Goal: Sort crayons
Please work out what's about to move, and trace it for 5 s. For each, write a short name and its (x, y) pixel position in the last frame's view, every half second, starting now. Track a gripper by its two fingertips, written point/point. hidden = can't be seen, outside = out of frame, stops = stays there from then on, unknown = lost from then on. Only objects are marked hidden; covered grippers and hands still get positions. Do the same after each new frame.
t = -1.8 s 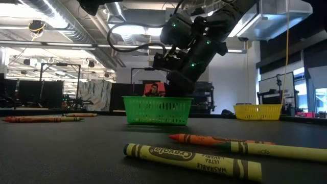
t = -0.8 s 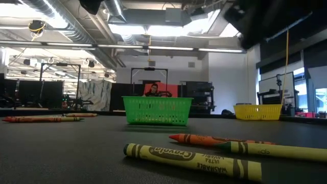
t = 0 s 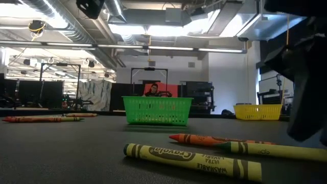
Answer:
green crayon with pointed tip: (277, 151) (278, 152) (280, 152) (237, 128) (195, 103) (160, 89) (159, 112) (158, 120) stops
left gripper: outside outside outside outside outside outside outside outside outside (170, 25)/(167, 33) (194, 77)/(187, 80)
right gripper: (296, 139)/(325, 144) (301, 152)/(325, 160) (308, 152)/(321, 157) (257, 128)/(266, 132) (206, 103)/(212, 106) (165, 89)/(167, 91) (163, 109)/(166, 111) (165, 104)/(168, 105) (188, 78)/(192, 80) outside outside

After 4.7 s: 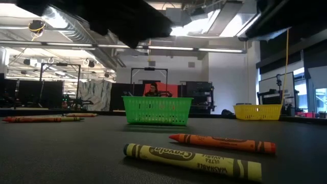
red-orange crayon: (223, 143) (223, 143) (222, 143) (197, 102) hidden hidden hidden hidden hidden hidden hidden
left gripper: (170, 25)/(167, 33) (210, 111)/(200, 112) (217, 143)/(211, 140) (181, 101)/(178, 101) outside outside outside outside outside outside outside
right gripper: outside outside outside outside outside outside outside outside outside (236, 51)/(206, 36) (199, 102)/(180, 94)

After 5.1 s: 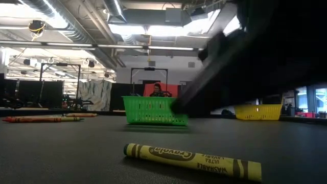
green crayon with yellow-green wrapper: (193, 160) (183, 159) (183, 131) (181, 108) (171, 111) (161, 114) (159, 119) stops
left gripper: outside outside outside outside outside outside outside outside (74, 18)/(69, 21) (123, 40)/(120, 44) (133, 39)/(130, 44)
right gripper: (190, 114)/(174, 108) (174, 142)/(179, 149) (179, 126)/(187, 135) (183, 105)/(187, 111) (171, 108)/(174, 112) (158, 112)/(161, 114) (155, 113)/(159, 115) (189, 66)/(193, 67) outside outside outside

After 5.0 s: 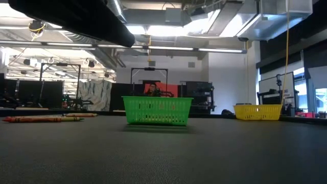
left gripper: (133, 39)/(130, 44) (133, 39)/(129, 45) (132, 40)/(129, 45) (133, 25)/(129, 29) (136, 2)/(131, 5) outside outside outside outside outside outside

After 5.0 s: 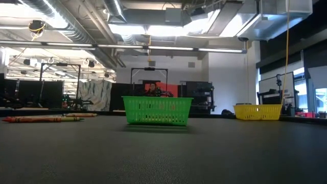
red-orange crayon: hidden hidden hidden hidden hidden hidden hidden hidden (293, 32) (217, 9) hidden
left gripper: outside outside outside outside outside outside outside outside (130, 6)/(125, 19) (160, 15)/(149, 24) (146, 4)/(122, 26)

